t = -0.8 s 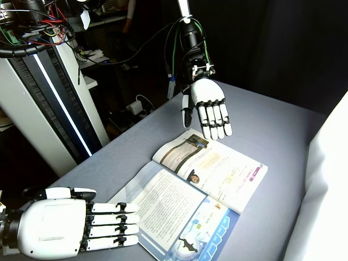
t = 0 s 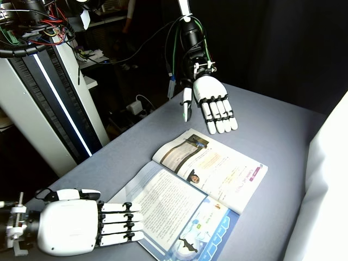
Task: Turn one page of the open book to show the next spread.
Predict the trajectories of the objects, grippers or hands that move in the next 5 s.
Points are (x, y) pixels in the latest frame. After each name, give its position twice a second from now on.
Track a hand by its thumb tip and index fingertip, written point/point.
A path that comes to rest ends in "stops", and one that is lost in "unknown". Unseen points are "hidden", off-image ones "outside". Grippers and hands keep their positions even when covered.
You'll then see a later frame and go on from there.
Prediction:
book page with blue illustrated border: (175, 216) (178, 213) (184, 208) (195, 194) (204, 179) (211, 172) stops
left white robot hand: (100, 195)/(140, 207) (105, 193)/(145, 205) (113, 189)/(152, 200) (130, 176)/(169, 181) (147, 159)/(184, 161) (159, 138)/(196, 133) (155, 116)/(191, 107) (139, 103)/(173, 90) (125, 114)/(163, 106) (116, 138)/(157, 139) (107, 163)/(152, 172)
right white robot hand: (186, 121)/(213, 133) (187, 119)/(214, 131) (189, 117)/(216, 127) (191, 114)/(218, 122) (193, 109)/(222, 114) (196, 102)/(227, 101) (197, 93)/(231, 84) (198, 88)/(233, 76) (195, 92)/(229, 84) (189, 102)/(221, 100) (184, 111)/(214, 115)

